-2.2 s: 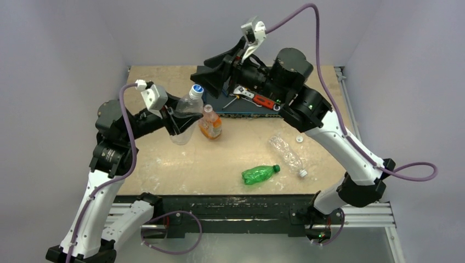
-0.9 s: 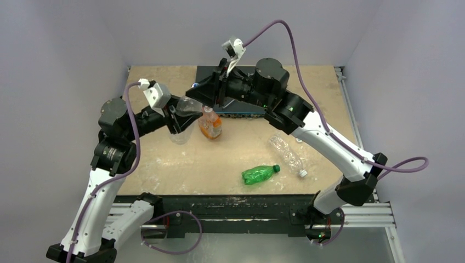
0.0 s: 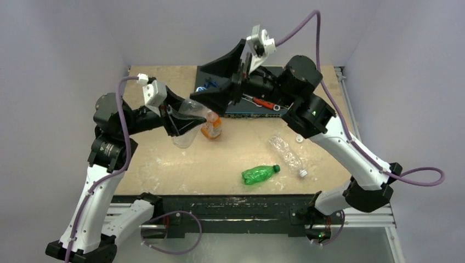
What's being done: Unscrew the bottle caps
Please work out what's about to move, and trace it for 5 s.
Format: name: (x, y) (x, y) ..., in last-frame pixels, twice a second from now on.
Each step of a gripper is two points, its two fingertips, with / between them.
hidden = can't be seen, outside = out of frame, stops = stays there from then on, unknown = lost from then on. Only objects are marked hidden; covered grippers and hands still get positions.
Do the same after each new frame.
clear plastic bottle: (190, 121) (184, 113) (184, 114) (186, 125) (189, 137) (188, 120) (182, 111) (179, 107) (183, 120) (188, 133) (188, 135)
blue and white bottle cap: (201, 92) (196, 87) (195, 87) (199, 100) (205, 114) (199, 94) (192, 83) (193, 74) (211, 70) (230, 66) hidden
robot's left gripper: (203, 108)/(206, 118) (193, 99)/(199, 108) (193, 99)/(199, 107) (206, 116)/(207, 126) (207, 131)/(203, 142) (200, 105)/(204, 116) (188, 90)/(195, 99) (187, 90)/(194, 99) (204, 112)/(206, 123) (205, 129)/(204, 140) (203, 125)/(204, 137)
robot's right gripper: (191, 93)/(200, 68) (185, 85)/(198, 74) (188, 84)/(193, 80) (196, 103)/(197, 95) (199, 122)/(197, 112) (191, 80)/(205, 58) (181, 80)/(197, 69) (184, 76)/(188, 74) (196, 98)/(198, 91) (215, 74)/(218, 67) (281, 112)/(287, 113)

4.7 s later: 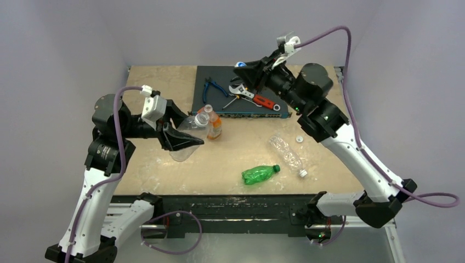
clear plastic bottle: (189, 137) (188, 134) (189, 133) (189, 132) (191, 131) (191, 130) (197, 130) (205, 131) (225, 129) (240, 124) (241, 121)
blue and white bottle cap: (240, 66) hidden hidden hidden (288, 132) hidden hidden hidden hidden hidden (288, 132)
robot's left gripper: (205, 129)/(204, 140) (203, 125)/(204, 136) (203, 124)/(204, 136) (203, 123)/(204, 135) (204, 123)/(205, 134) (205, 121)/(206, 132) (205, 122)/(206, 133) (202, 116)/(208, 142) (190, 112)/(204, 133) stops
robot's right gripper: (236, 68)/(242, 64) (286, 120)/(291, 122) (287, 129)/(292, 132) (284, 126)/(295, 132) (239, 93)/(253, 89) (211, 129)/(212, 109) (196, 117)/(197, 111) (197, 116)/(199, 112) (222, 115)/(227, 112) (232, 108)/(237, 105) (235, 107)/(240, 106)

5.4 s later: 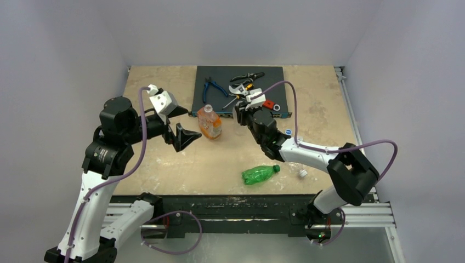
clear plastic bottle: (288, 155) (288, 155) (288, 155) (288, 155) (290, 155) (287, 157) (284, 158) (262, 124) (226, 125) (204, 138) (195, 147)
robot's left gripper: (188, 111)/(201, 134) (188, 111)/(202, 134) (189, 110)/(202, 134) (189, 108)/(202, 132) (190, 109)/(202, 133) (191, 110)/(202, 135) (192, 109)/(203, 135) (192, 109)/(199, 142) (189, 114)/(188, 136) (191, 126)/(183, 140) (189, 123)/(182, 137)
robot's right gripper: (237, 106)/(242, 105) (235, 107)/(245, 104) (233, 111)/(249, 107) (245, 111)/(267, 110) (275, 141)/(295, 147) (271, 150)/(291, 156) (274, 151)/(288, 155) (259, 112)/(271, 114) (210, 127)/(220, 125) (195, 134)/(205, 131) (181, 145)/(191, 143)

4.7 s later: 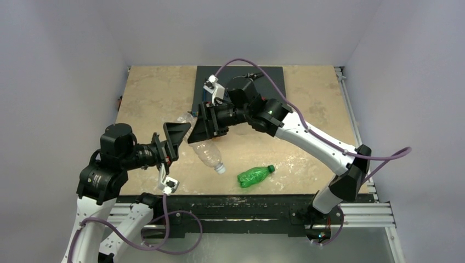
clear plastic bottle: (201, 142) (193, 149) (193, 147) (191, 112) (190, 108) (189, 103) (188, 111) (187, 122) (187, 125) (191, 122) (192, 119)
robot's left gripper: (191, 125)/(183, 139) (188, 124)/(182, 136) (184, 124)/(181, 132) (180, 104)/(187, 118) (183, 101)/(193, 114) (185, 102)/(194, 115) (192, 98)/(206, 121) (197, 107)/(206, 129) (196, 110)/(204, 127) (197, 115)/(203, 127) (196, 111)/(202, 122)
robot's right gripper: (189, 140)/(199, 138) (180, 145)/(190, 143) (179, 136)/(195, 130) (209, 94)/(226, 80) (203, 83)/(220, 71) (199, 75)/(205, 70) (188, 91)/(194, 86) (185, 100)/(190, 95) (185, 103)/(190, 97) (187, 101)/(193, 95) (186, 80)/(199, 72)

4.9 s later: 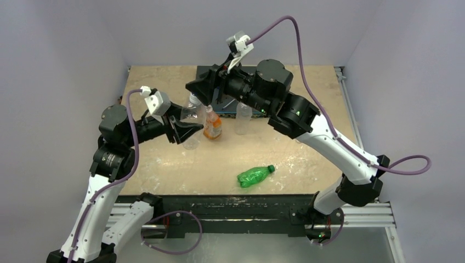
clear plastic bottle: (193, 120) (189, 113) (188, 115) (193, 120) (195, 133) (189, 113) (185, 109) (185, 108) (193, 122) (191, 135) (185, 122)
robot's left gripper: (197, 113)/(203, 124) (192, 105)/(200, 115) (192, 105)/(200, 114) (197, 109)/(203, 120) (204, 123)/(204, 137) (193, 105)/(200, 116) (187, 101)/(196, 110) (186, 100)/(195, 110) (200, 113)/(204, 126) (201, 128)/(200, 144) (191, 102)/(199, 113)
robot's right gripper: (187, 84)/(199, 75) (183, 80)/(195, 71) (178, 86)/(185, 81) (180, 91)/(185, 85) (186, 113)/(185, 104) (187, 79)/(200, 65) (181, 82)/(192, 74) (181, 82)/(187, 78) (189, 100)/(191, 92) (192, 120)/(189, 109) (166, 89)/(178, 76)

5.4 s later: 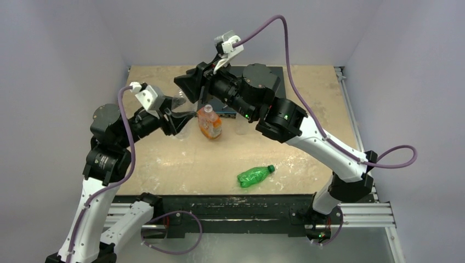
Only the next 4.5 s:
clear plastic bottle: (181, 110) (180, 109) (180, 110) (194, 123) (188, 132) (183, 114) (181, 113) (181, 122) (184, 121) (185, 123)
robot's left gripper: (186, 101)/(195, 111) (185, 99)/(194, 109) (186, 100)/(195, 110) (202, 114)/(203, 128) (201, 123)/(200, 137) (191, 103)/(197, 116) (185, 95)/(200, 117) (193, 100)/(201, 115) (190, 102)/(202, 123) (193, 106)/(199, 116)
robot's right gripper: (175, 78)/(186, 72) (175, 80)/(184, 75) (174, 80)/(182, 75) (195, 97)/(196, 88) (202, 110)/(198, 95) (180, 84)/(193, 70) (184, 80)/(190, 75) (174, 96)/(179, 90) (176, 95)/(182, 89) (177, 97)/(184, 89)

